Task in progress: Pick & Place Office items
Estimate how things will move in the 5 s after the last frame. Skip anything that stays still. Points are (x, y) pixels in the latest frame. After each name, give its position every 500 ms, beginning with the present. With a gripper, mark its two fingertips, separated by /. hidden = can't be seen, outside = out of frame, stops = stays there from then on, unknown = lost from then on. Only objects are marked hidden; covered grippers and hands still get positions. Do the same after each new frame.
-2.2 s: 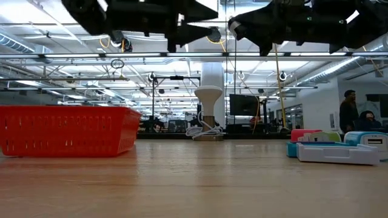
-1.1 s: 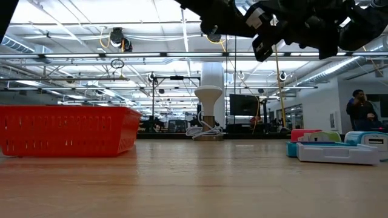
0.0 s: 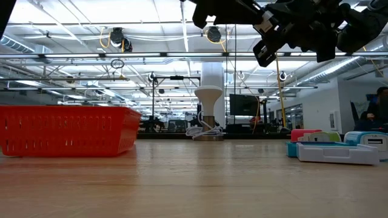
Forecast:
black and white USB charger: (267, 23) (268, 23) (248, 27) (198, 39) (147, 76) (125, 99) (121, 107) hidden hidden hidden hidden
robot's left gripper: (262, 12)/(260, 19) (266, 12)/(263, 17) (258, 12)/(256, 15) (194, 35)/(192, 35) (144, 75)/(144, 75) (122, 99)/(122, 99) (121, 113)/(120, 115) (119, 127)/(118, 129) (121, 127)/(120, 131) (136, 89)/(137, 87) (148, 24)/(147, 10)
robot's right gripper: (264, 9)/(253, 23) (265, 11)/(254, 25) (267, 10)/(252, 28) (269, 15)/(256, 33) (270, 17)/(256, 34) (269, 17)/(255, 34) (269, 17)/(255, 34) (269, 17)/(255, 34) (269, 17)/(255, 34) (269, 16)/(255, 32) (269, 10)/(255, 27)

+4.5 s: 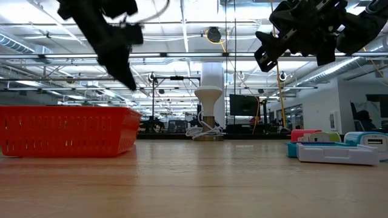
pink USB charger: (306, 137) (306, 137) (306, 137) (306, 137) (306, 137) (280, 109) (254, 81) (235, 65) (224, 65) (216, 58) (215, 59)
robot's left gripper: (136, 89)/(137, 87) (148, 24)/(147, 10) (158, 46)/(158, 36) (163, 48)/(164, 38) (164, 46)/(165, 36) (166, 43)/(168, 30) (167, 40)/(170, 25) (190, 46)/(194, 30) (201, 54)/(210, 32) (198, 62)/(210, 41) (215, 66)/(230, 47)
robot's right gripper: (269, 16)/(255, 32) (269, 10)/(255, 27) (264, 74)/(260, 84) (294, 116)/(293, 119) (299, 138)/(298, 140) (291, 131)/(289, 133) (250, 83)/(248, 88) (226, 52)/(224, 54) (215, 64)/(216, 59) (208, 60)/(209, 54) (208, 60)/(210, 54)

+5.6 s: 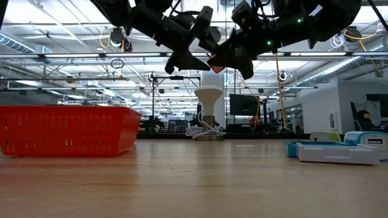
pink USB charger: (217, 62) (201, 64) (167, 78) (131, 94) (101, 107) hidden hidden hidden hidden hidden hidden
robot's left gripper: (210, 67)/(223, 54) (201, 63)/(208, 57) (135, 65)/(142, 63) (108, 88)/(113, 87) (104, 109)/(110, 107) (102, 117)/(108, 115) (105, 119)/(111, 118) (99, 131)/(106, 131) (98, 132)/(106, 130) (108, 116)/(113, 112) (120, 101)/(133, 101)
robot's right gripper: (210, 62)/(212, 56) (212, 63)/(216, 58) (226, 53)/(229, 54) (236, 59)/(239, 59) stops

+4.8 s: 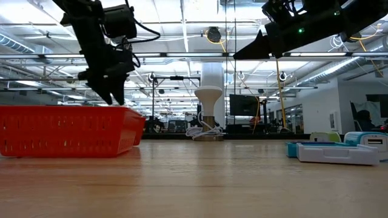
green USB charger: (326, 140) (326, 140) (326, 140) (326, 140) (326, 140) (326, 140) (325, 140) (322, 138) (306, 126) (272, 96) (239, 67)
robot's left gripper: (112, 103)/(123, 104) (150, 104)/(160, 99) (151, 124)/(158, 117) (139, 125)/(143, 109) (143, 95)/(141, 73) (163, 42)/(162, 25) (165, 42)/(166, 24) (164, 43)/(166, 26) (164, 43)/(167, 29) (190, 51)/(194, 36) (219, 55)/(223, 52)
robot's right gripper: (235, 57)/(238, 58) (235, 56)/(238, 57) (235, 56)/(238, 57) (235, 56)/(238, 57) (236, 58)/(239, 59) (303, 109)/(293, 113) (337, 122)/(320, 125) (338, 138)/(319, 138) (313, 126)/(302, 125) (258, 92)/(255, 88) (242, 71)/(242, 69)

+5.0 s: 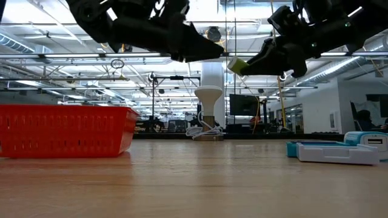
green USB charger: (239, 67) (235, 58) (230, 56) (224, 38) (220, 23) (218, 22) (187, 36) (133, 73) hidden hidden hidden
robot's left gripper: (219, 55)/(223, 52) (223, 55)/(228, 53) (225, 54)/(230, 54) (226, 55)/(229, 55) (224, 20)/(226, 13) (221, 11)/(221, 2) (195, 31)/(195, 23) (138, 75)/(140, 73) (99, 104)/(100, 105) (97, 120)/(95, 122) (110, 118)/(109, 120)
robot's right gripper: (242, 71)/(242, 69) (239, 63)/(238, 62) (231, 61)/(231, 60) (227, 64)/(227, 63) (228, 68)/(229, 67) (227, 62)/(230, 61) (228, 66)/(231, 65) stops

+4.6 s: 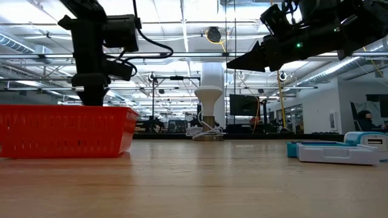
blue and white USB charger: (367, 146) (367, 146) (367, 146) (367, 146) (367, 146) (367, 146) (367, 146) (367, 146) (367, 146) (367, 146) (355, 145)
robot's left gripper: (98, 120)/(97, 122) (110, 118)/(109, 120) (111, 116)/(111, 118) (114, 116)/(114, 118) (115, 117)/(115, 119) (116, 114)/(116, 116) (148, 63)/(148, 59) (141, 24)/(140, 14) (144, 30)/(143, 18) stops
robot's right gripper: (228, 66)/(231, 65) (229, 67)/(231, 66) (228, 67)/(231, 66) (229, 67)/(231, 66) (229, 67)/(231, 66) (229, 68)/(231, 67) (230, 59)/(232, 59) (266, 20)/(259, 29) (329, 39)/(307, 51) outside (346, 113)/(327, 117)

